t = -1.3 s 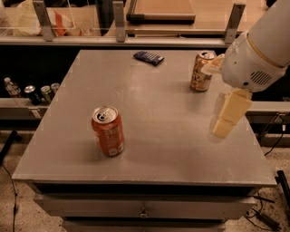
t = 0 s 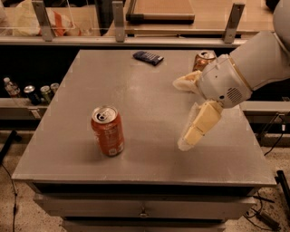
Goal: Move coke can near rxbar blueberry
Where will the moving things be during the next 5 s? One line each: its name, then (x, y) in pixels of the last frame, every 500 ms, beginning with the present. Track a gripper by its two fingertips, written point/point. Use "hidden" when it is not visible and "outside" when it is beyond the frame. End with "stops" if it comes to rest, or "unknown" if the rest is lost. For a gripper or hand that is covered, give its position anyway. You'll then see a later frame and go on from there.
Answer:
red coke can: (108, 131) (108, 131) (108, 131) (108, 131) (108, 131) (108, 131) (108, 131) (108, 131) (109, 132) (111, 131) (123, 119)
robot gripper with yellow fingers: (182, 147)/(174, 84) (165, 153)/(159, 90) (151, 157)/(147, 94) (137, 161)/(135, 96) (121, 162)/(122, 97) (108, 163)/(111, 100) (100, 160)/(103, 105) (95, 147)/(99, 115) (96, 144)/(98, 119) (98, 143)/(101, 118) (111, 131)/(113, 106)

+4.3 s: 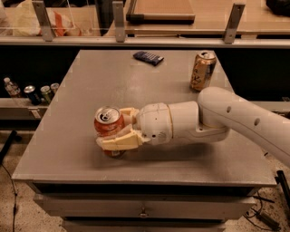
red coke can: (111, 131) (117, 125) (123, 119) (123, 116) (121, 107) (125, 99) (131, 78) (130, 78) (129, 77) (130, 77) (131, 76)
robot gripper with yellow fingers: (98, 142)/(101, 118) (105, 137)/(107, 112) (111, 131)/(114, 105) (111, 127)/(114, 102) (109, 117)/(113, 94) (113, 108)/(118, 87) (121, 86)/(126, 67) (119, 85)/(124, 66) (117, 85)/(122, 66) (119, 84)/(124, 65) (121, 82)/(126, 64)

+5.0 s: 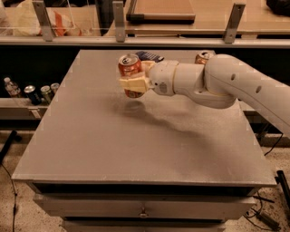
red coke can: (131, 76) (135, 75) (139, 71) (143, 69) (145, 68) (146, 67) (146, 66) (146, 62) (146, 59) stops
robot gripper with yellow fingers: (121, 82)/(126, 64) (124, 80)/(131, 62) (128, 77)/(135, 59) (131, 74)/(139, 57) (134, 73)/(142, 57) (134, 71)/(144, 56) (134, 68)/(145, 54) (133, 64)/(145, 51) (133, 60)/(146, 47) stops

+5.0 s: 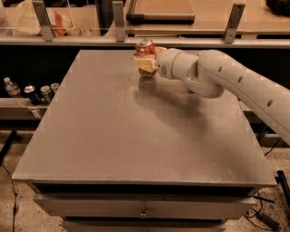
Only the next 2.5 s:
robot gripper with yellow fingers: (133, 58)/(146, 46) (132, 60)/(148, 46) (129, 65)/(159, 45) (129, 69)/(170, 43) (134, 69)/(176, 40) (137, 69)/(180, 39)

